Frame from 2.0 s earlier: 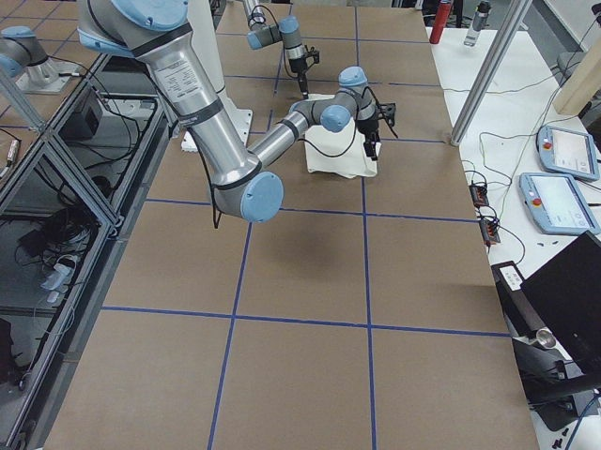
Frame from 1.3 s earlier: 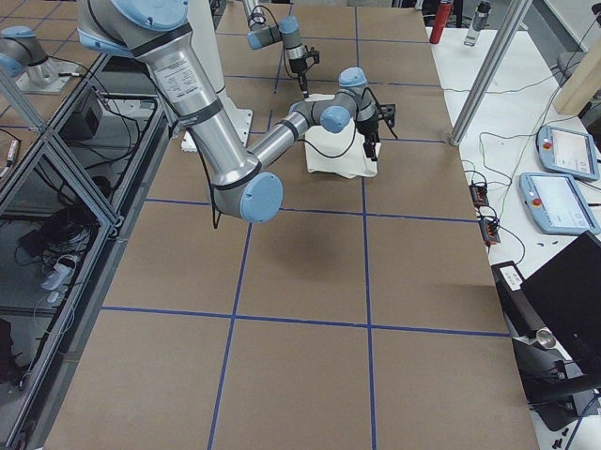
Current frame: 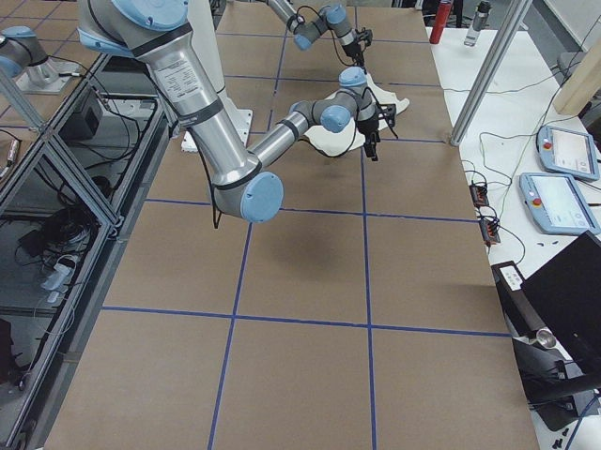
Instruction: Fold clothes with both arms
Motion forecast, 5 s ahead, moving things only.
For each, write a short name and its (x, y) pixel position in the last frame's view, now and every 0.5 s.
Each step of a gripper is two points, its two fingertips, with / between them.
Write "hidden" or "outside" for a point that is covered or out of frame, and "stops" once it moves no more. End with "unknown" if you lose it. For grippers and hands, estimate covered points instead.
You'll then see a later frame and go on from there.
cream white shirt: (352, 115) (361, 112) (370, 109) stops
robot's left gripper: (364, 75)/(364, 75) (406, 76)/(406, 76) (406, 69)/(405, 74) (394, 58)/(389, 69) (391, 59)/(387, 69) stops
robot's right gripper: (377, 143)/(375, 160) (377, 139)/(375, 157) (372, 133)/(369, 150) (373, 114)/(368, 129) (370, 116)/(366, 126) (365, 126)/(362, 132) (362, 127)/(360, 133) stops

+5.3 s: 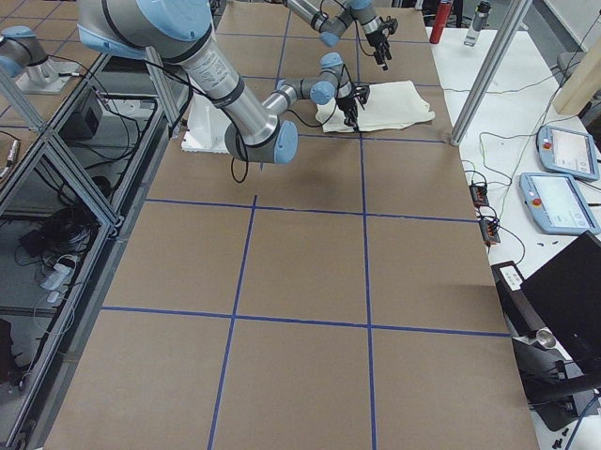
cream white shirt: (374, 107) (362, 124) (356, 130) (352, 133) (347, 137) (346, 138) stops
robot's right gripper: (356, 131)/(356, 131) (342, 144)/(342, 144) (320, 155)/(320, 155) (316, 147)/(315, 155) (299, 140)/(302, 154) (289, 145)/(296, 155) (289, 148)/(293, 153) (291, 149)/(291, 149) (291, 151)/(291, 151) (287, 161)/(287, 161) (285, 156)/(287, 162)

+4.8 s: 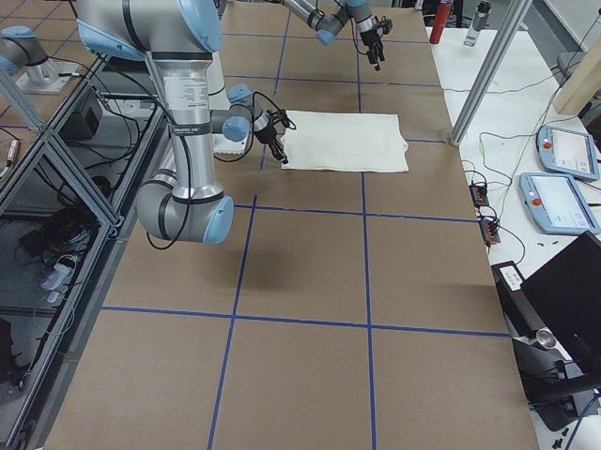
robot's left gripper: (382, 62)/(378, 71) (380, 63)/(377, 71) (346, 74)/(345, 77) (311, 92)/(315, 91) (295, 106)/(299, 105) (289, 115)/(294, 116) stops
robot's right gripper: (286, 161)/(286, 162) (284, 139)/(286, 153) (291, 122)/(289, 142) (305, 119)/(298, 140) (308, 120)/(300, 141) (308, 120)/(300, 141) (308, 121)/(300, 142) (308, 127)/(299, 144) (304, 137)/(293, 150) (302, 144)/(292, 156) (299, 148)/(289, 159)

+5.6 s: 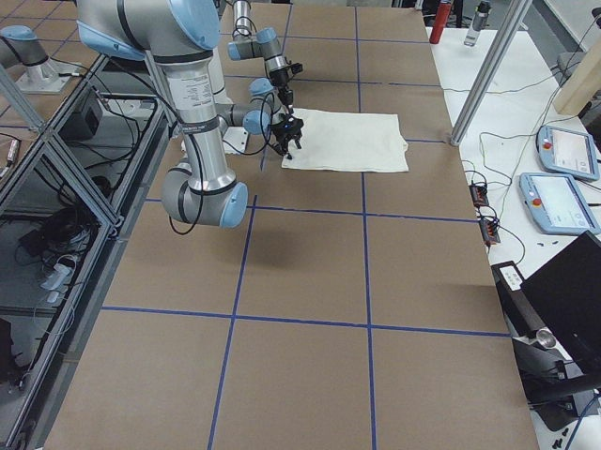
cream white shirt: (345, 141) (346, 141) (340, 136) (333, 132) (328, 133) (324, 134) (327, 135) (330, 137) stops
robot's left gripper: (291, 115)/(291, 115) (291, 114)/(291, 114) (291, 110)/(291, 110) (282, 82)/(282, 82) (278, 77)/(278, 77) (294, 80)/(294, 80) (317, 86)/(317, 86) (338, 94)/(338, 94) (347, 102)/(348, 102) (349, 105)/(350, 107) (346, 92)/(347, 100)
robot's right gripper: (299, 149)/(291, 159) (297, 152)/(296, 153) (299, 142)/(298, 142) (287, 120)/(287, 120) (280, 113)/(280, 113) (309, 116)/(309, 117) (328, 129)/(328, 129) (343, 141)/(343, 141) (349, 148)/(349, 149) (352, 150)/(348, 155) (347, 128)/(340, 143)

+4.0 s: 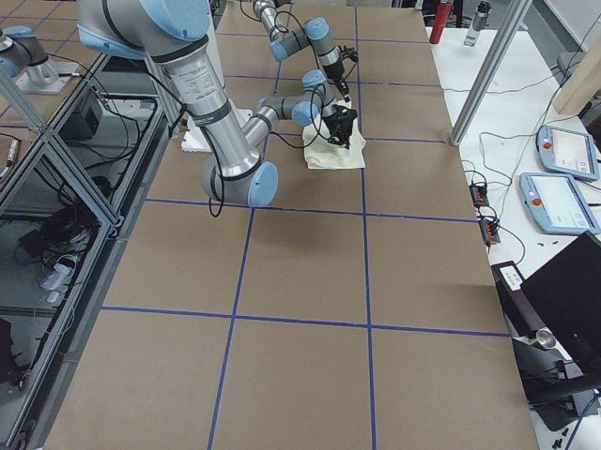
robot's left gripper: (347, 102)/(347, 102) (349, 105)/(350, 107) (346, 93)/(347, 100) (345, 85)/(345, 93) (345, 84)/(345, 92) (344, 83)/(344, 91) (343, 84)/(343, 92) (343, 84)/(343, 92) (335, 92)/(335, 98) (324, 103)/(324, 106) (317, 109)/(316, 112)
robot's right gripper: (349, 148)/(349, 149) (352, 150)/(348, 155) (347, 128)/(340, 143) (335, 129)/(331, 144) (348, 145)/(345, 158) (378, 161)/(377, 173) (384, 150)/(384, 165) (373, 132)/(369, 147) stops

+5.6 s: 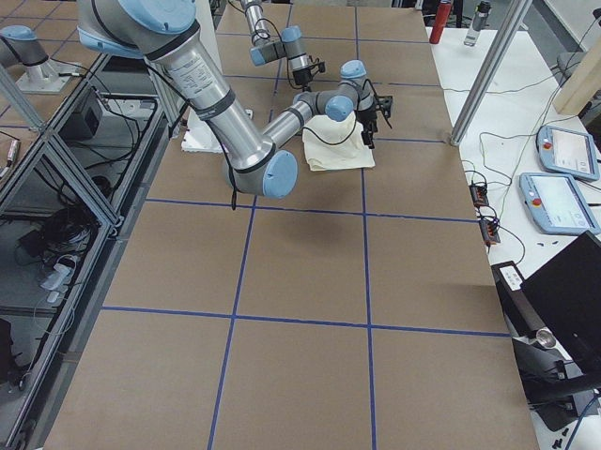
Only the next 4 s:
robot's left gripper: (313, 113)/(313, 115) (308, 116)/(308, 117) (305, 114)/(305, 114) (304, 113)/(304, 113) (304, 108)/(302, 110) (305, 101)/(304, 101) (307, 110)/(308, 112) stops

